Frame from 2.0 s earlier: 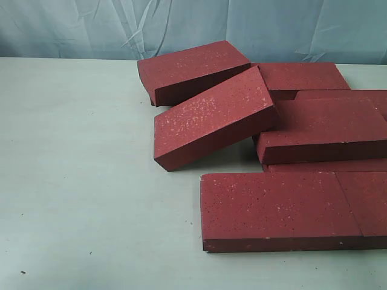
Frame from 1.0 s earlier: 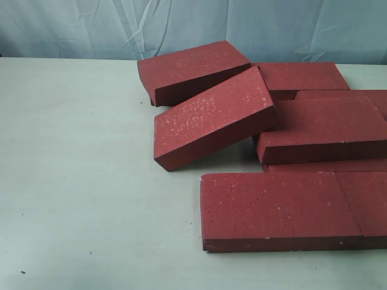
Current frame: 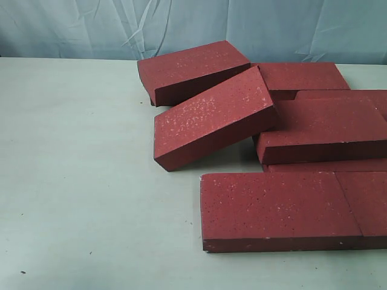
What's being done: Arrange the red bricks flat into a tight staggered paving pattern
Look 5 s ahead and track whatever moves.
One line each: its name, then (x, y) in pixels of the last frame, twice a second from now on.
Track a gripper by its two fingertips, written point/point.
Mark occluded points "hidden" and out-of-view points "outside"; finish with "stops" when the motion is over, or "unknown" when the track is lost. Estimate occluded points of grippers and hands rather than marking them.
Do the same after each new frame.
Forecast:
white-speckled red brick: (215, 118) (215, 118) (215, 118) (215, 118) (215, 118) (215, 118) (215, 118) (215, 118) (180, 135) (158, 144) (158, 144)
robot's right gripper: outside outside outside outside outside outside (325, 93)/(325, 93) (280, 79)/(280, 79) (229, 104)/(229, 104) (206, 118)/(206, 118) (204, 122)/(204, 122)

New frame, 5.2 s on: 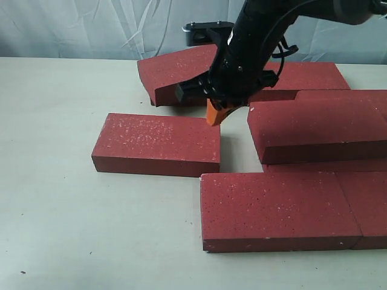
white-speckled red brick: (158, 144) (158, 144) (158, 144) (158, 144) (158, 144) (156, 144) (151, 144) (151, 144) (151, 144) (146, 144) (141, 144)
red brick: (323, 129) (323, 129) (323, 129) (323, 129) (250, 126) (175, 125) (131, 122) (120, 122) (120, 122) (110, 124) (95, 126)
robot's right gripper: (209, 122)/(209, 122) (293, 113)/(293, 113) (385, 104)/(385, 104) (386, 134)/(386, 134) (308, 130)/(308, 130) (238, 140)/(238, 140) (184, 138)/(184, 138) (170, 146)/(170, 146) (195, 104)/(195, 104) (165, 124)/(165, 124) (112, 163)/(112, 163)

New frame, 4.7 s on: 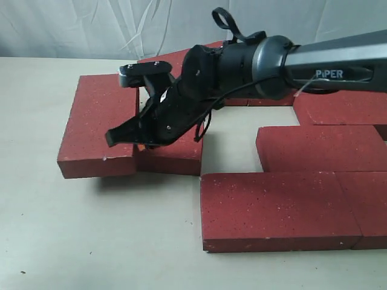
white-speckled red brick: (141, 144) (141, 144) (138, 143) (136, 143) (136, 143) (147, 140) (166, 136) (174, 134) stops
red brick: (100, 125) (91, 127) (76, 127) (64, 128) (64, 129) (73, 129) (87, 129) (82, 130) (70, 131) stops
robot's right gripper: (138, 146)/(138, 146) (126, 146)/(126, 146) (137, 133)/(137, 133) (65, 132)/(65, 132) (109, 144)/(109, 144) (154, 147)/(154, 147) (166, 136)/(166, 136) (107, 132)/(107, 132) (102, 144)/(102, 144) (122, 150)/(122, 150) (153, 165)/(153, 165)

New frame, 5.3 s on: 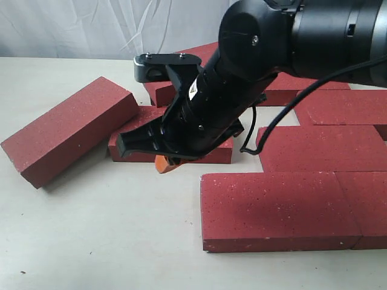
white-speckled red brick: (174, 134) (174, 134) (174, 134) (174, 134) (174, 134) (174, 134) (174, 134) (174, 134) (170, 131) (168, 129) (167, 128)
red brick: (70, 131) (70, 131) (70, 131) (70, 131) (70, 131) (70, 131) (70, 131) (70, 131) (72, 122) (66, 114) (57, 110)
robot's left gripper: outside outside outside outside outside outside outside (45, 169)/(45, 169) (95, 127)/(95, 127) (91, 106)/(91, 106) (66, 99)/(66, 99)
robot's right gripper: (156, 169)/(156, 169) (156, 170)/(156, 170) (156, 170)/(156, 170) (157, 169)/(157, 169) (157, 169)/(157, 169) (156, 167)/(156, 167) (158, 161)/(158, 161) (160, 166)/(160, 166) (189, 145)/(189, 145) (190, 154)/(190, 154) (191, 154)/(191, 154)

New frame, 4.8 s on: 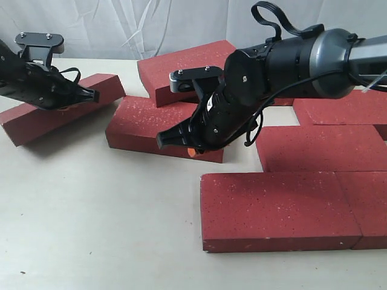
white-speckled red brick: (167, 128) (167, 128) (167, 128) (167, 128) (180, 127) (191, 123) (192, 121) (196, 119) (199, 118) (201, 117) (210, 117)
red brick: (61, 109) (51, 112) stops
robot's left gripper: (78, 102)/(79, 102) (69, 100)/(69, 100) (93, 114)/(94, 114) (104, 128)/(104, 128) (122, 136)/(122, 136) (133, 132)/(133, 132) (134, 126)/(134, 126) (139, 119)/(139, 119) (141, 117)/(141, 117) (143, 119)/(143, 119) (153, 134)/(153, 134)
robot's right gripper: (190, 154)/(190, 154) (189, 151)/(189, 151) (190, 150)/(190, 150) (188, 161)/(188, 161) (202, 151)/(202, 151) (209, 139)/(209, 139) (211, 136)/(211, 136) (213, 148)/(213, 148) (207, 132)/(207, 132) (210, 138)/(210, 138) (215, 129)/(215, 129)

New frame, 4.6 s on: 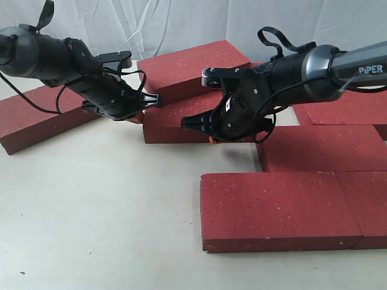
white-speckled red brick: (202, 117) (212, 117) (223, 116) (239, 116) (252, 116) stops
red brick: (193, 72) (194, 72) (197, 71) (204, 70) (207, 70) stops
robot's left gripper: (144, 120)/(145, 120) (156, 134)/(157, 134) (163, 130)/(164, 130) (184, 130)/(184, 130) (199, 130)/(199, 130) (192, 138)/(192, 138) (172, 156)/(172, 156) (139, 133)/(140, 133) (69, 94)/(69, 94) (48, 89)/(48, 89) (47, 96)/(47, 96)
robot's right gripper: (212, 141)/(212, 141) (215, 129)/(215, 129) (256, 115)/(256, 115) (273, 113)/(273, 113) (274, 113)/(274, 113) (277, 119)/(277, 119) (296, 123)/(296, 123) (296, 128)/(296, 128) (289, 151)/(289, 151) (305, 138)/(305, 138) (303, 138)/(303, 138)

